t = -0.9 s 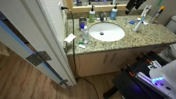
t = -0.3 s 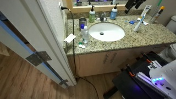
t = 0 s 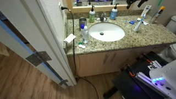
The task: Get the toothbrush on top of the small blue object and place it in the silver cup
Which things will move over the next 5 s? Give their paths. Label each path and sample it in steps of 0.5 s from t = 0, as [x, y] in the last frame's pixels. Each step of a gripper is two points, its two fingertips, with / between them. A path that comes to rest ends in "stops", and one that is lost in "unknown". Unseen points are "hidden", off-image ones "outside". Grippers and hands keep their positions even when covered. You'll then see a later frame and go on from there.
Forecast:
black robot gripper: [128, 8]/[139, 7] [129, 8]/[141, 7] [129, 9]/[139, 10] [127, 12]/[136, 14] [126, 15]/[133, 18] [126, 15]/[133, 19] [127, 18]/[133, 22] [126, 19]/[131, 23] [127, 21]/[130, 23] [127, 21]/[128, 23] outside

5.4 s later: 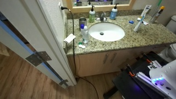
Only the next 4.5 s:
purple and blue toothbrush: hidden hidden [117, 1] [107, 4] [100, 5] [93, 6] [86, 7] [82, 11] [83, 14] [84, 18]
black robot gripper: outside outside outside [107, 1]/[109, 2] [99, 1]/[100, 2] [91, 1]/[92, 2] [84, 2]/[84, 3] [80, 6]/[80, 7] [81, 10]/[81, 11] [82, 14]/[82, 16]

